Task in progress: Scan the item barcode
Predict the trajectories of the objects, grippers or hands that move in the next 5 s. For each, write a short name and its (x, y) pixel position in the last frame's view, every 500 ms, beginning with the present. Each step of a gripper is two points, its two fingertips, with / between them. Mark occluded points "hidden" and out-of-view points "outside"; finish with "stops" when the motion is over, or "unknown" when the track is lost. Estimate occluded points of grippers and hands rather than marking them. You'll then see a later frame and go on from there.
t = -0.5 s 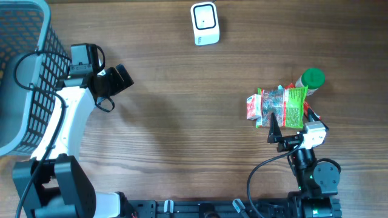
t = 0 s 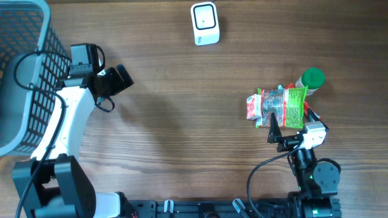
robot's left gripper: (104, 94)/(129, 79) (104, 94)/(129, 79) (91, 80)/(118, 64) (55, 93)/(91, 81) (67, 156)/(102, 143) (70, 152)/(104, 141) (57, 112)/(99, 118) (79, 106)/(115, 112) (93, 115)/(121, 109) (95, 117)/(126, 114) (96, 116)/(129, 115)

